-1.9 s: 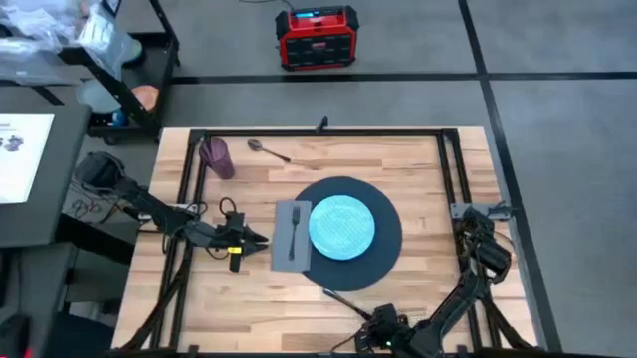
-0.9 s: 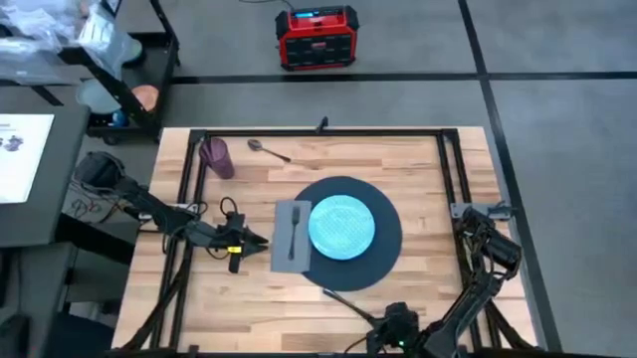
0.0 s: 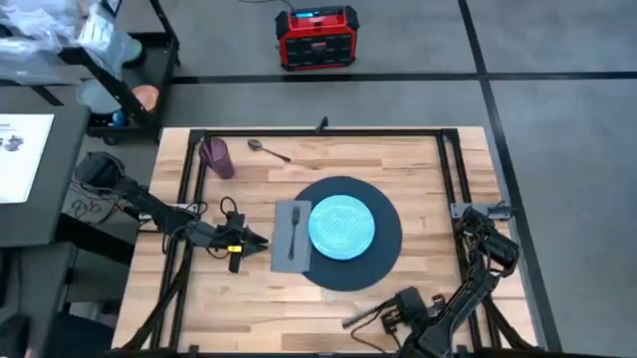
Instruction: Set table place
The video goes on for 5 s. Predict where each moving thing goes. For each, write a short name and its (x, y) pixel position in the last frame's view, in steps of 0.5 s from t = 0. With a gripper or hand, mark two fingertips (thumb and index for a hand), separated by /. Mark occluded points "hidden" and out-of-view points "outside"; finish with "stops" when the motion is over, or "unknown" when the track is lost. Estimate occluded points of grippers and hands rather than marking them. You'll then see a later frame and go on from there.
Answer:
right gripper: (385, 306)/(383, 302) (363, 300)/(380, 298) (370, 318)/(384, 315) (370, 337)/(382, 333) (372, 333)/(384, 325) (378, 303)/(390, 294) (385, 285)/(394, 285) (386, 279)/(394, 285) (374, 294)/(387, 299) (370, 298)/(385, 303) (370, 300)/(383, 304)

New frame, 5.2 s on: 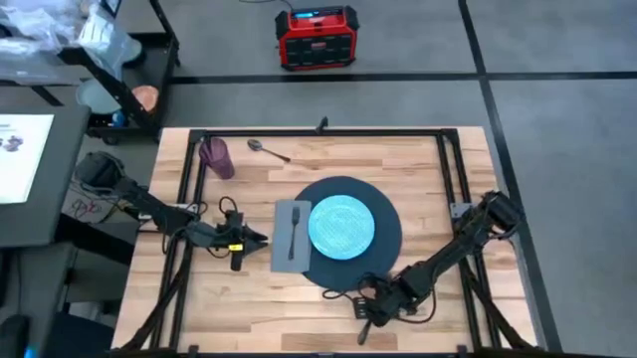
table knife: (374, 309) (373, 314) (384, 312) (402, 307) (406, 305) (407, 304) (407, 304) (405, 309) (408, 310) (411, 306) (413, 299)
right gripper: (370, 300)/(382, 304) (369, 305)/(375, 305) (379, 305)/(384, 304) (399, 301)/(404, 300) (402, 299)/(407, 298) (403, 299)/(408, 298) (403, 299)/(408, 298) (401, 304)/(406, 302) (403, 304)/(408, 302) (406, 301)/(411, 299) (409, 295)/(414, 293)

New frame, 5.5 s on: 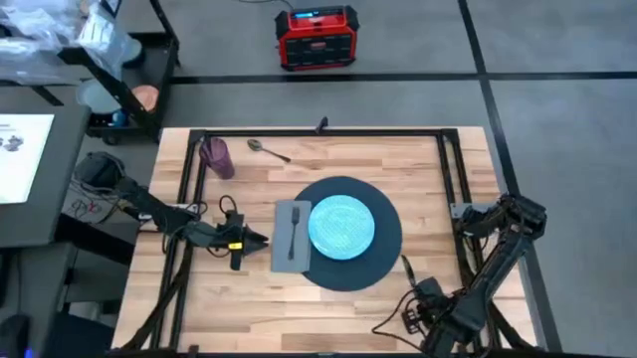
table knife: (415, 292) (415, 292) (415, 292) (415, 290) (416, 286) (423, 284) stops
left gripper: (269, 239)/(269, 246) (269, 239)/(269, 246) (269, 239)/(269, 246) (269, 239)/(269, 246) (269, 239)/(269, 246) (269, 239)/(269, 246) (276, 233)/(276, 240) (283, 203)/(285, 209) (271, 182)/(275, 188) (255, 165)/(260, 170) (259, 160)/(263, 165)
right gripper: (411, 289)/(416, 287) (412, 292)/(418, 290) (413, 294)/(419, 292) (413, 293)/(419, 291) (415, 292)/(421, 290) (414, 283)/(426, 280) (404, 265)/(422, 269) (361, 244)/(375, 238) (332, 213)/(345, 206) (310, 180)/(320, 175) (312, 186)/(322, 182)

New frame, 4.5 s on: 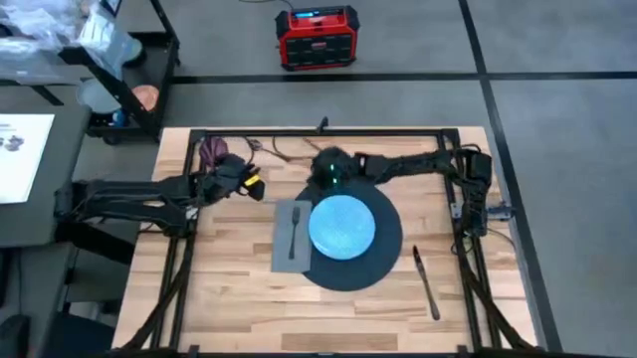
dark round placemat: (346, 234) (346, 234) (346, 234) (346, 235) (347, 241) (348, 250) (348, 254) (348, 253) (338, 249) stops
light blue plate: (341, 227) (341, 227) (341, 227) (341, 228) (341, 235) (342, 244) (344, 248) (344, 247) (335, 243) stops
gray napkin: (291, 237) (291, 237) (291, 237) (291, 238) (292, 247) (294, 260) (296, 266) (295, 267) (290, 270) stops
metal fork: (294, 233) (294, 233) (294, 233) (293, 234) (293, 243) (295, 256) (297, 262) (296, 262) (291, 264) stops
left gripper: (255, 165)/(260, 170) (259, 160)/(263, 165) (262, 154)/(266, 161) (265, 150)/(271, 156) (252, 145)/(260, 150) (252, 144)/(260, 150) (252, 144)/(260, 150) (250, 146)/(258, 152) (250, 146)/(258, 152) (251, 146)/(256, 153) (258, 144)/(257, 153)
right gripper: (310, 180)/(320, 175) (312, 186)/(322, 182) (314, 192)/(324, 188) (319, 200)/(329, 197) (326, 210)/(334, 207) (336, 218)/(344, 215) (347, 220)/(355, 216) (333, 221)/(341, 219) (325, 217)/(333, 214) (342, 218)/(350, 213) (371, 244)/(375, 235)

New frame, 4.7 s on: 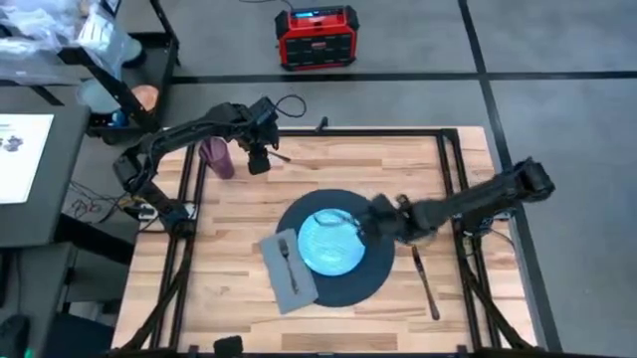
metal spoon: (268, 150) (268, 150) (268, 150) (268, 151) (267, 152) (267, 152) (274, 145) (291, 158) (310, 183) (331, 202) (350, 215)
left gripper: (252, 145)/(255, 153) (262, 143)/(258, 153) (264, 144)/(260, 154) (265, 145)/(261, 154) (265, 149)/(263, 155) (265, 150)/(264, 154) (271, 143)/(270, 147) (289, 155)/(287, 159) (308, 179)/(305, 183) (329, 198)/(326, 201) (350, 210)/(346, 212)
right gripper: (355, 220)/(362, 214) (381, 261)/(384, 250) (380, 259)/(384, 247) (379, 258)/(383, 245) (378, 258)/(382, 245) (377, 257)/(381, 244) (377, 255)/(381, 240) (384, 245)/(389, 224) (395, 223)/(397, 202) (396, 194)/(391, 187) (390, 196)/(390, 192)
human hand: outside (209, 355)/(218, 344) (211, 349)/(221, 336) (212, 345)/(223, 331) outside outside outside outside outside outside outside

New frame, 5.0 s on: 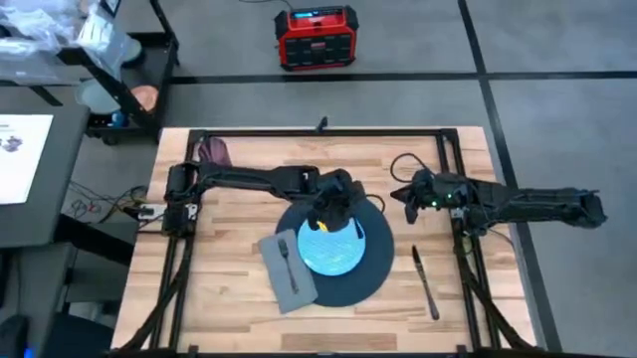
metal spoon: (350, 215) (353, 216) (352, 212) (351, 211) (351, 210) (350, 209) (350, 209) (351, 210) (367, 227) (377, 235) (378, 237)
left gripper: (350, 210)/(346, 212) (352, 211)/(348, 213) (351, 207)/(347, 210) (350, 206)/(346, 209) (350, 205)/(346, 208) (349, 204)/(345, 207) (351, 202)/(342, 209) (352, 201)/(339, 210) (346, 199)/(332, 210) (325, 192)/(320, 203) (307, 201)/(304, 210)
right gripper: (390, 196)/(390, 192) (386, 216)/(386, 212) (374, 215)/(373, 209) (356, 214)/(354, 204) (354, 214)/(351, 205) (351, 215)/(348, 207) (351, 212)/(349, 208) (353, 212)/(351, 208) (370, 224)/(368, 220) (382, 235)/(379, 231) (383, 237)/(381, 233)

